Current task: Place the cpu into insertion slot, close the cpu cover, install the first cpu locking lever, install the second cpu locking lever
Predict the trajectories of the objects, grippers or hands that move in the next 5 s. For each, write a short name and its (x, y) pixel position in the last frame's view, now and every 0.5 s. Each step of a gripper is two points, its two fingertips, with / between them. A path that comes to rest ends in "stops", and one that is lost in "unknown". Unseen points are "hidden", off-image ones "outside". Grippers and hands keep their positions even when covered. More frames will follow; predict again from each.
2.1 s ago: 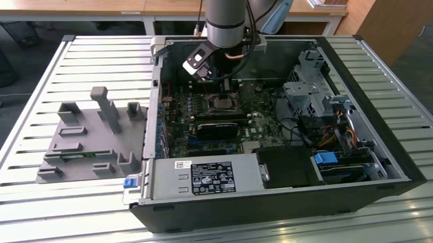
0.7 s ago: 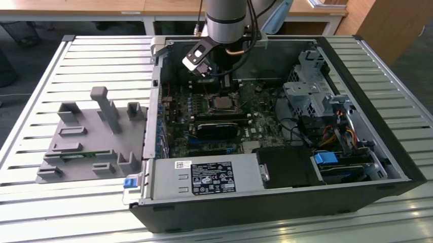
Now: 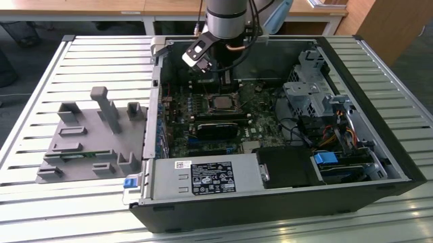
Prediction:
gripper: (224, 94)/(224, 94) (224, 91)/(224, 91) (225, 88)/(224, 88) (225, 84)/(225, 84) (225, 85)/(225, 84) (225, 87)/(225, 87) (228, 88)/(228, 88) (234, 87)/(234, 87) (238, 87)/(238, 86) (242, 86)/(242, 86) (245, 86)/(245, 85)

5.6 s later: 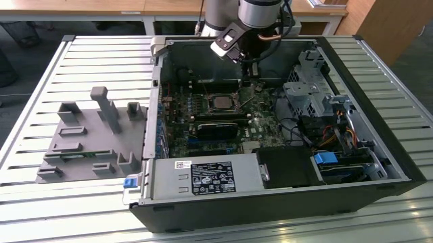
gripper: (246, 87)/(246, 87) (248, 87)/(248, 87) (250, 87)/(250, 87) (251, 87)/(251, 87) (253, 87)/(253, 87) (254, 87)/(254, 87) (256, 87)/(256, 87) (257, 88)/(257, 87) stops

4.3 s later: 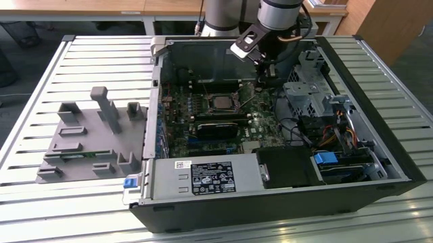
metal cpu locking lever: (247, 102) (247, 102) (247, 102) (247, 102) (247, 102) (246, 102) (245, 101) (243, 101) (240, 100) (238, 100) (236, 100)
gripper: (259, 88)/(259, 88) (260, 88)/(260, 88) (260, 89)/(260, 89) (261, 90)/(261, 90) (260, 91)/(260, 91) (260, 92)/(260, 92) (257, 92)/(257, 92) (253, 93)/(253, 92) (249, 93)/(249, 93) (246, 93)/(245, 93) (242, 94)/(242, 93)

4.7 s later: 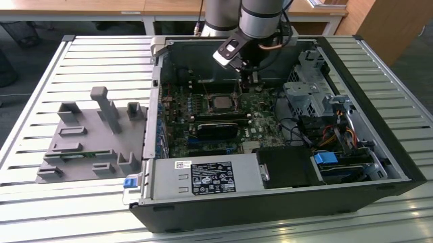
metal cpu locking lever: (237, 100) (236, 100) (234, 100) (232, 101) (231, 101) (229, 102) (228, 104) (227, 105) (225, 106) stops
gripper: (244, 93)/(244, 93) (241, 94)/(241, 94) (239, 94)/(238, 94) (235, 95)/(235, 95) (231, 96)/(231, 96) (230, 98)/(230, 98) (226, 99)/(226, 99) (223, 99)/(223, 99) (220, 101)/(220, 101) stops

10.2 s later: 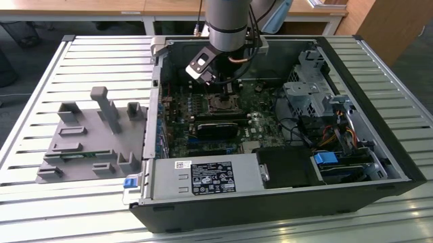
gripper: (225, 101)/(225, 101) (225, 101)/(225, 101) (225, 101)/(225, 101) (225, 100)/(225, 99) (225, 97)/(225, 96) (226, 92)/(226, 92) (227, 87)/(226, 87) stops

